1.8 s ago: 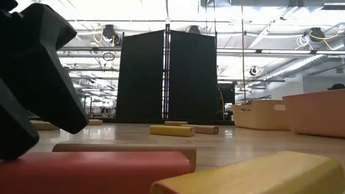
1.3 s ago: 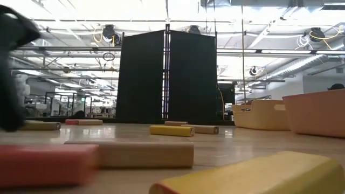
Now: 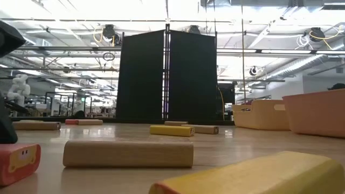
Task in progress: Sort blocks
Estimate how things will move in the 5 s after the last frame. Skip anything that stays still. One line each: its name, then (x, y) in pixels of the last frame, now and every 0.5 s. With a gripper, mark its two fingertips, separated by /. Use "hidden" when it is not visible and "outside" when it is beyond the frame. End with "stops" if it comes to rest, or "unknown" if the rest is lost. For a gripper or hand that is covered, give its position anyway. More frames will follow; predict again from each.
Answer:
red block: (6, 164) (45, 116) (83, 68) (143, 52) (218, 57) (293, 62) hidden hidden hidden hidden hidden
plain wooden block: (128, 154) (139, 154) (149, 154) (154, 154) stops
robot's left gripper: (23, 122)/outside (12, 145)/outside (80, 77)/(68, 76) (249, 13)/(259, 6) (286, 9)/(292, 2) (304, 41)/(311, 36) (322, 49)/(329, 44) (321, 49)/(333, 41) (317, 60)/(330, 52) (260, 71)/(268, 65) (184, 45)/(188, 37)
robot's right gripper: outside outside outside outside outside (328, 25)/(328, 25) (324, 44)/(324, 44) (324, 43)/(324, 43) (324, 43)/(324, 43) (324, 43)/(324, 43) (312, 39)/(312, 39)

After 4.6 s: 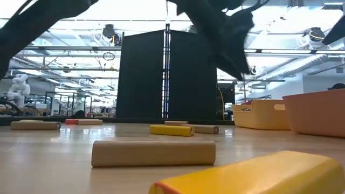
robot's left gripper: (242, 70)/(249, 64) (166, 43)/(166, 34) outside outside outside outside outside outside outside outside outside
robot's right gripper: (323, 43)/(323, 43) (307, 38)/(307, 38) (299, 41)/(299, 41) (292, 41)/(292, 41) (268, 31)/(268, 31) (257, 50)/(257, 50) (209, 46)/(209, 46) (194, 62)/(194, 62) stops

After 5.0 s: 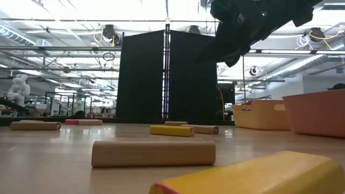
red block: hidden hidden (111, 63) (196, 43) (241, 52) (280, 48) (312, 63) (324, 91) hidden hidden hidden
robot's left gripper: outside outside (123, 69)/(118, 70) (193, 45)/(192, 43) (251, 54)/(249, 51) (286, 34)/(287, 32) (316, 58)/(320, 57) (321, 66)/(330, 65) (294, 78)/(300, 77) (250, 95)/(248, 91) (201, 84)/(201, 81)
robot's right gripper: (194, 63)/(194, 63) (194, 55)/(194, 55) (237, 35)/(237, 35) (236, 42)/(236, 42) (248, 23)/(248, 23) (258, 22)/(258, 22) (256, 26)/(256, 26) (251, 27)/(251, 27) (249, 27)/(249, 27) (250, 28)/(250, 28) (260, 39)/(260, 39)

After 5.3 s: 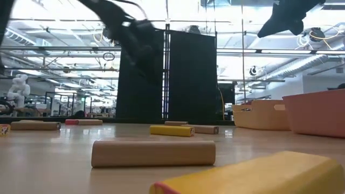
red block: (76, 122) (76, 122) (76, 122) (76, 122) (76, 122) (76, 122) (76, 122) (81, 119) (136, 85) (189, 65) (248, 66)
robot's left gripper: (157, 82)/(158, 79) (118, 87)/(122, 86) (88, 102)/(93, 105) (72, 112)/(74, 116) (68, 114)/(71, 117) (72, 119)/(75, 120) (72, 119)/(75, 121) (77, 116)/(78, 116) (131, 84)/(131, 82) (190, 61)/(190, 58) (251, 76)/(251, 73)
robot's right gripper: (257, 37)/(257, 37) (235, 43)/(235, 43) (226, 67)/(226, 67) (226, 74)/(226, 74) (228, 75)/(228, 75) (229, 74)/(229, 74) (229, 74)/(229, 74) (229, 74)/(229, 74) (221, 59)/(221, 59) (222, 20)/(222, 20) outside

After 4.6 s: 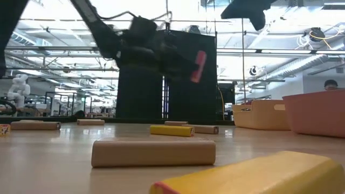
red block: (198, 67) (261, 66) (293, 60) (309, 51) (315, 56) hidden hidden hidden hidden hidden hidden
robot's left gripper: (200, 66)/(200, 63) (265, 73)/(266, 69) (303, 53)/(306, 50) (312, 46)/(317, 42) (318, 53)/(325, 50) (309, 78)/(321, 74) (299, 73)/(309, 70) (253, 93)/(257, 89) (191, 87)/(190, 84) (168, 108)/(164, 108) (172, 115)/(168, 116)
robot's right gripper: (220, 17)/(220, 17) outside outside outside outside outside outside outside outside (218, 7)/(218, 7) (216, 11)/(216, 11)

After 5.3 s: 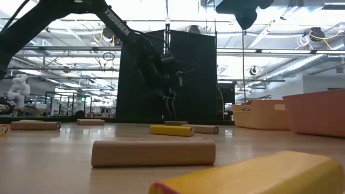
plain wooden block: (176, 124) (163, 124) (151, 123) (147, 123) (147, 123) (146, 123) (146, 123) (147, 120) (154, 105) (172, 70) (190, 65)
robot's left gripper: (173, 115)/(170, 117) (155, 121)/(152, 121) (147, 108)/(145, 108) (146, 117)/(142, 118) (147, 114)/(143, 116) (152, 113)/(148, 115) (149, 121)/(145, 123) (148, 121)/(146, 122) (152, 107)/(151, 107) (176, 66)/(173, 64) (191, 59)/(189, 58)
robot's right gripper: (216, 11)/(216, 11) (216, 10)/(216, 10) (217, 11)/(217, 11) (221, 8)/(221, 8) (221, 8)/(221, 8) (221, 9)/(221, 9) (222, 9)/(222, 9) (221, 10)/(221, 10) (213, 31)/(213, 32) (203, 34)/(206, 37) (192, 42)/(196, 45)

